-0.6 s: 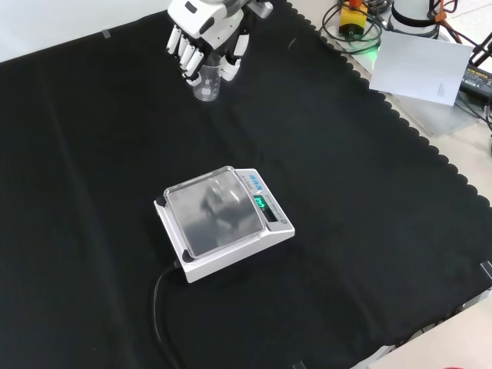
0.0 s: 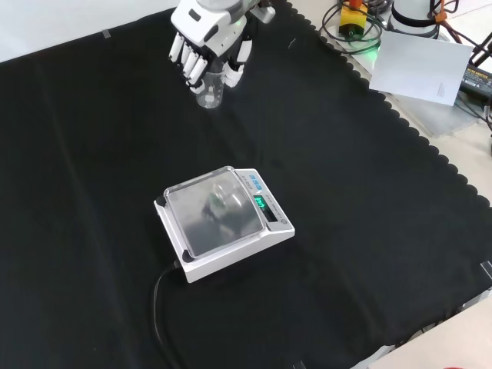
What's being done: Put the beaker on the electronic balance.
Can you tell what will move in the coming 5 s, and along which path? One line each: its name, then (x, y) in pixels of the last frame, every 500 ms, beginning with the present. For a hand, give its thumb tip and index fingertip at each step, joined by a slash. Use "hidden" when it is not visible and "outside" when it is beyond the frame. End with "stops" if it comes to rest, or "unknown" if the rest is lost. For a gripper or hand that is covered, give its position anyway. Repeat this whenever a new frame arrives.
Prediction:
clear glass beaker: (210, 85) (217, 114) (222, 142) (224, 165) (223, 181) (221, 191) (219, 198) (216, 201) (217, 202) (214, 207) (211, 200)
white five-fingered robot hand: (224, 79)/(200, 91) (230, 106)/(207, 122) (235, 132)/(213, 152) (236, 154)/(214, 175) (236, 167)/(213, 189) (234, 177)/(211, 201) (232, 186)/(209, 209) (229, 190)/(206, 214) (232, 194)/(203, 222) (234, 205)/(190, 246) (236, 192)/(191, 231)

